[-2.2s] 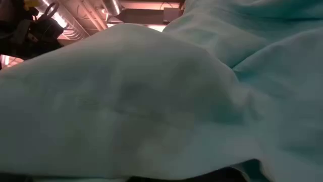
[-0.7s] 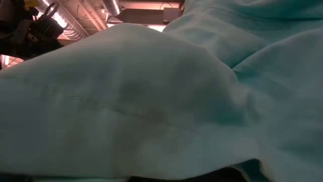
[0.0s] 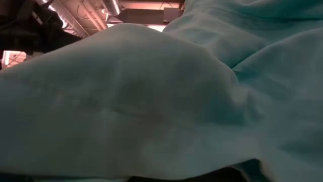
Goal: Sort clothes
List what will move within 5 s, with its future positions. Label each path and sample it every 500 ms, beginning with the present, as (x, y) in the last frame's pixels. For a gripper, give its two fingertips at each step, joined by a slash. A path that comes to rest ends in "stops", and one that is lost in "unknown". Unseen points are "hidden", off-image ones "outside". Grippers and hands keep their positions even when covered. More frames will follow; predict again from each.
dark blue garment: hidden hidden hidden hidden hidden hidden hidden hidden (145, 32) (134, 10) (108, 22)
robot's left gripper: (89, 44)/(88, 44) (83, 2)/(83, 2) outside outside (149, 12)/(147, 1) (147, 39)/(145, 30) (150, 72)/(148, 70) (145, 70)/(145, 69) (144, 1)/(144, 0) outside (109, 9)/(110, 9)

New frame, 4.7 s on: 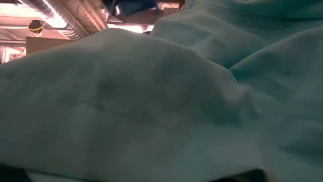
teal garment: (179, 98) (179, 98) (179, 98) (179, 98) (179, 98) (179, 98) (179, 98) (179, 100) (179, 103) (172, 91) (163, 68)
dark blue garment: (129, 3) (94, 35) hidden hidden hidden hidden hidden hidden hidden hidden hidden
robot's left gripper: outside (103, 29)/(103, 30) (101, 51)/(102, 51) (100, 49)/(105, 50) (132, 7)/outside outside outside (181, 50)/(186, 31) (186, 101)/(192, 101) (204, 57)/(204, 57) outside

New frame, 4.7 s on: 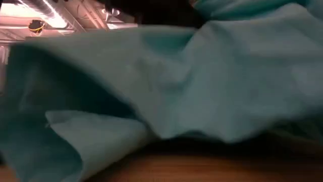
teal garment: (167, 83) (160, 58) (154, 33) (135, 14) (102, 12) (90, 26) (97, 40) hidden hidden hidden hidden
robot's left gripper: (207, 21)/(207, 21) outside outside outside outside outside (101, 38)/(101, 39) (101, 61)/(104, 62) (101, 61)/(108, 60) (118, 30)/(124, 24) (136, 10)/outside

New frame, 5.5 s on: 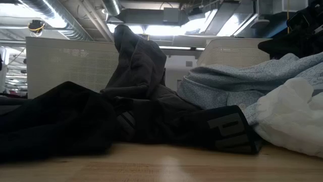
light blue-gray patterned garment: (253, 85) (253, 85) (253, 85) (253, 85) (256, 89) (257, 83) (257, 70) (257, 57) (263, 45) (255, 51) (227, 53)
robot's left gripper: outside outside (259, 2)/outside (256, 72)/(267, 74) (247, 116)/(254, 121) (246, 117)/(247, 117) (258, 65)/(258, 66) outside outside outside outside

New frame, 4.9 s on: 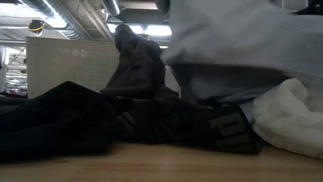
light blue-gray patterned garment: (237, 55) (185, 48) (149, 29) (122, 19) (111, 28) (109, 38) (108, 46) (105, 48) (102, 51) hidden hidden
robot's left gripper: outside outside outside outside outside (115, 32)/(116, 32) (121, 51)/(121, 51) (117, 79)/(117, 79) (105, 101)/(106, 101) (106, 101)/(107, 102) (106, 83)/(109, 82)
robot's right gripper: (259, 48)/(258, 48) (259, 40)/(259, 40) (258, 40)/(258, 41) (256, 43)/(256, 43) (253, 46)/(253, 47) stops

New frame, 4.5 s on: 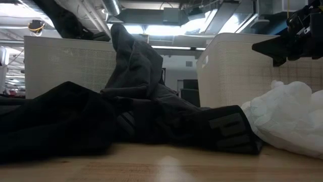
black Puma garment: (191, 126) (191, 126) (191, 126) (191, 126) (191, 126) (191, 126) (191, 126) (191, 126) (191, 126) (191, 126) (211, 126)
white garment: (289, 119) (289, 119) (289, 119) (289, 119) (289, 119) (289, 119) (289, 119) (289, 119) (289, 119) (289, 119) (296, 116)
robot's left gripper: (106, 101)/(107, 102) (106, 83)/(109, 82) (121, 29)/(123, 25) outside outside outside (133, 5)/outside (138, 2)/outside stops
robot's right gripper: (253, 47)/(252, 48) (253, 47)/(252, 48) (253, 46)/(252, 46) (258, 39)/(257, 39) (261, 10)/(261, 11) outside (276, 6)/(275, 7) (307, 53)/(306, 54) outside/(320, 58) outside outside

